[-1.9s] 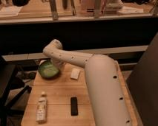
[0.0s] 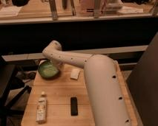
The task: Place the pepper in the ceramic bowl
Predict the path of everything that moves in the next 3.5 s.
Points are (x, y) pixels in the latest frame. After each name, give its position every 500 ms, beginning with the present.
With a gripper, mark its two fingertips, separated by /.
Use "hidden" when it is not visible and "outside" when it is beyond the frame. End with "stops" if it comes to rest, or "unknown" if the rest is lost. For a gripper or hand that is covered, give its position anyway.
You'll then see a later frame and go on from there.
small red pepper: hidden hidden hidden hidden (52, 64) (50, 66) (49, 68) (49, 68)
robot gripper: (58, 69)/(62, 67) (58, 69)/(62, 67) (58, 69)/(62, 68) (56, 67)/(60, 67) (51, 66)/(55, 66) (48, 68)/(52, 68) (46, 69)/(51, 70) (46, 69)/(52, 70)

